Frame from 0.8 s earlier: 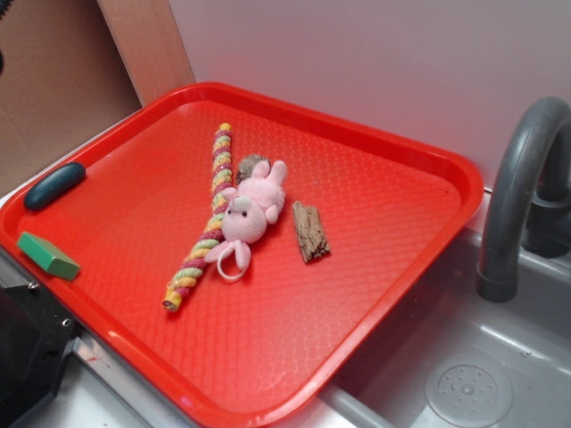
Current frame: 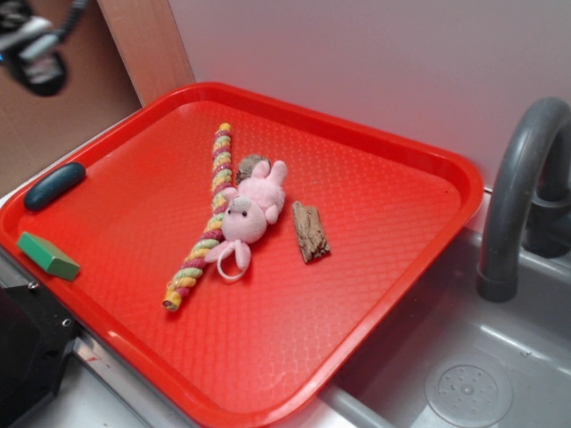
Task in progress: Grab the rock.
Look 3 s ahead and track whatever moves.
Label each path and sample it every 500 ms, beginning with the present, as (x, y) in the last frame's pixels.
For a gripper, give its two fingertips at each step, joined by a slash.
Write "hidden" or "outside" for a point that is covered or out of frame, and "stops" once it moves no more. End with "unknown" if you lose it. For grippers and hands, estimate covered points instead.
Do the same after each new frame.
gray-brown rock: (252, 170) (252, 170) (252, 170) (252, 170) (257, 173) (251, 175) (221, 169)
pink plush bunny: (250, 214) (250, 214) (250, 209) (251, 198) (256, 194) (250, 207) (219, 248)
multicolored twisted rope: (211, 221) (211, 221) (212, 221) (214, 221) (215, 222) (211, 226) (192, 239)
robot's right gripper: (36, 18)/(82, 32) (164, 54)/(216, 63) (212, 114)/(263, 130) (237, 143)/(287, 162) (257, 153)/(300, 174) (254, 162)/(287, 180) (199, 88)/(239, 101)

